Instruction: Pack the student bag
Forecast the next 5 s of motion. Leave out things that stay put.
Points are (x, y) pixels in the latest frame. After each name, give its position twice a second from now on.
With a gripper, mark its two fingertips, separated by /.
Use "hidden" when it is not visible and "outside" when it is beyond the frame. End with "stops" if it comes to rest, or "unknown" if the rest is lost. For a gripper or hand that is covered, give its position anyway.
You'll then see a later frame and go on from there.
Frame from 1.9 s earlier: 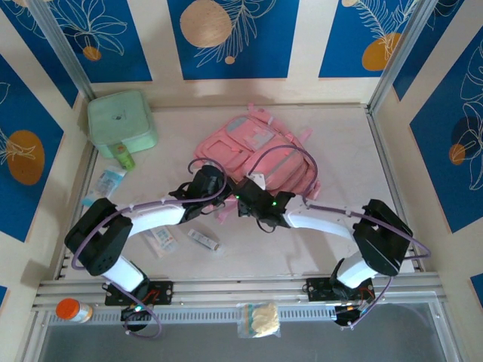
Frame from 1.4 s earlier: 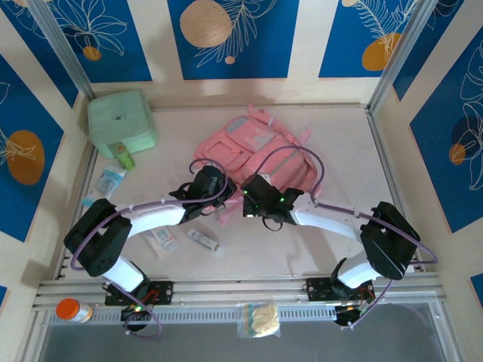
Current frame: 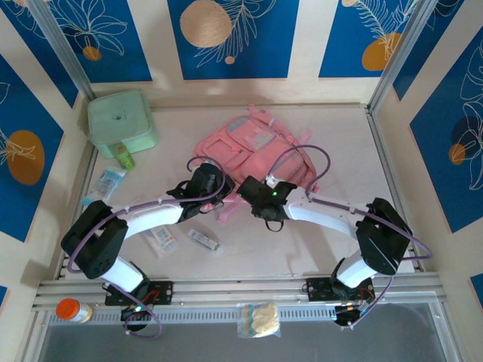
pink backpack: (255, 160) (254, 160) (254, 160) (254, 160) (252, 160) (249, 159) (242, 158) (241, 158) (240, 158) (237, 159) (233, 159)
robot's left gripper: (232, 182)/(232, 182) (232, 181)/(232, 181) (231, 181)/(231, 181) (231, 179)/(231, 179) (231, 179)/(231, 179) (219, 175)/(219, 175) (203, 169)/(208, 163) (220, 201)/(228, 189) (233, 196)/(233, 196) (207, 183)/(207, 183) (185, 177)/(193, 170)
robot's right gripper: (263, 207)/(272, 208) (253, 203)/(263, 203) (248, 199)/(258, 199) (257, 196)/(263, 197) (254, 198)/(257, 198) (261, 202)/(261, 202) (254, 201)/(254, 201) (249, 205)/(249, 205) (250, 206)/(250, 206) (260, 202)/(260, 202) (245, 204)/(245, 204)

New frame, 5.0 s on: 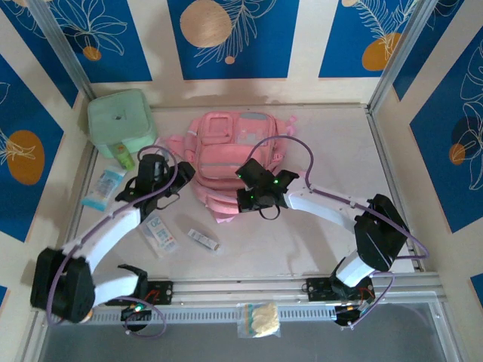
robot's left gripper: (185, 177)/(193, 170) (215, 199)/(223, 189) (217, 200)/(222, 193) (214, 200)/(217, 195) (205, 192)/(205, 192) (179, 185)/(184, 178) (209, 208)/(217, 196) (217, 201)/(218, 200) (191, 195)/(191, 195) (207, 206)/(215, 197) (230, 210)/(240, 194)
robot's right gripper: (244, 204)/(245, 204) (244, 207)/(244, 207) (241, 206)/(244, 205) (243, 203)/(243, 203) (256, 198)/(256, 198) (243, 199)/(243, 199) (243, 202)/(243, 202) (247, 202)/(247, 202) (267, 196)/(268, 196) stops

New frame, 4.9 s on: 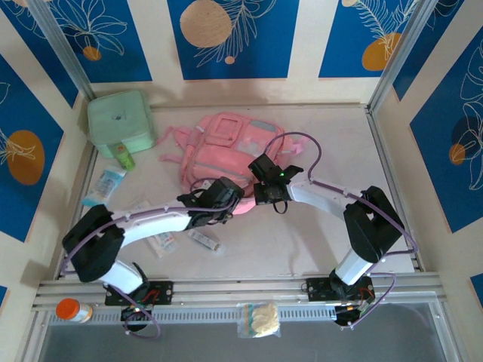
robot's left gripper: (229, 209)/(239, 194) (226, 208)/(228, 204) (195, 205)/(195, 205) (188, 197)/(195, 191) (215, 195)/(224, 190) (222, 198)/(230, 196) (224, 208)/(229, 206) (222, 187)/(229, 185) (236, 180)/(247, 180) (248, 178)/(258, 179) (249, 175)/(254, 175)
robot's right gripper: (267, 195)/(267, 195) (266, 195)/(266, 195) (265, 195)/(265, 195) (258, 191)/(271, 191) (260, 174)/(275, 181) (259, 176)/(269, 182) (263, 175)/(263, 176) (265, 166)/(266, 166) stops

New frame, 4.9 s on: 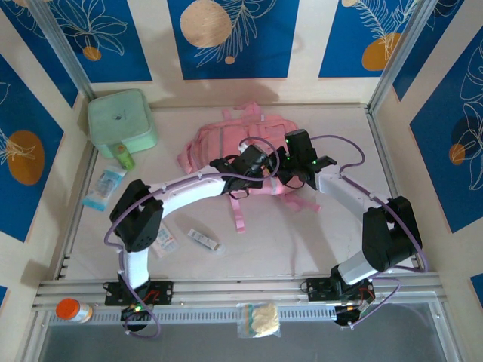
robot's left gripper: (249, 175)/(256, 176) (247, 174)/(248, 174) (231, 179)/(232, 179) (231, 179)/(231, 179) (237, 181)/(237, 181) (241, 190)/(242, 190) (249, 172)/(259, 172) (241, 177)/(249, 177) (236, 185)/(245, 186) (249, 184)/(257, 186) (247, 184)/(255, 184)
robot's right gripper: (265, 165)/(265, 166) (263, 165)/(263, 166) (269, 161)/(269, 161) (252, 166)/(259, 174) (256, 174)/(261, 181) (276, 165)/(276, 165) (272, 168)/(273, 169) stops

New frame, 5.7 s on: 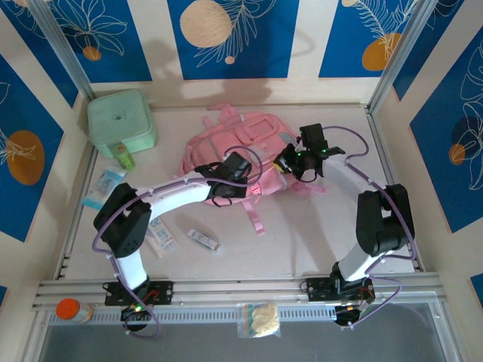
robot's left gripper: (236, 188)/(237, 188) (233, 193)/(239, 194) (236, 193)/(236, 193) (231, 186)/(231, 186) (218, 190)/(218, 190) (220, 192)/(221, 192) (221, 192)/(221, 192) (220, 191)/(220, 191) (223, 189)/(223, 189) stops
robot's right gripper: (277, 164)/(277, 164) (278, 162)/(282, 167) (261, 172)/(270, 182) (264, 170)/(264, 171) (281, 161)/(281, 162) (257, 173)/(269, 184) (242, 177)/(254, 191) (249, 180)/(252, 184) (266, 168)/(266, 169) (243, 175)/(254, 188) (244, 180)/(246, 182)

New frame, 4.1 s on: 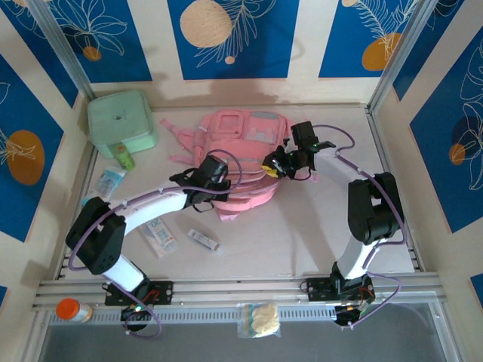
clear stationery packet: (154, 227) (154, 227) (154, 227) (154, 227) (154, 227) (154, 227) (154, 227) (154, 227) (154, 227) (161, 227) (171, 227)
robot's left gripper: (223, 189)/(223, 189) (224, 190)/(224, 190) (223, 190)/(224, 190) (216, 196)/(216, 196) (214, 191)/(214, 191) (216, 189)/(216, 189) (203, 178)/(203, 178) (200, 163)/(200, 163) (187, 176)/(202, 174) (131, 219)/(152, 204) (141, 228)/(153, 214)
robot's right gripper: (264, 167)/(268, 170) (239, 176)/(250, 189) (244, 178)/(244, 178) (255, 169)/(255, 170) (265, 160)/(267, 162) (244, 172)/(249, 175) (249, 170)/(249, 171) (242, 164)/(243, 165) (243, 172)/(259, 180) (213, 211)/(233, 209) (206, 207)/(226, 205)

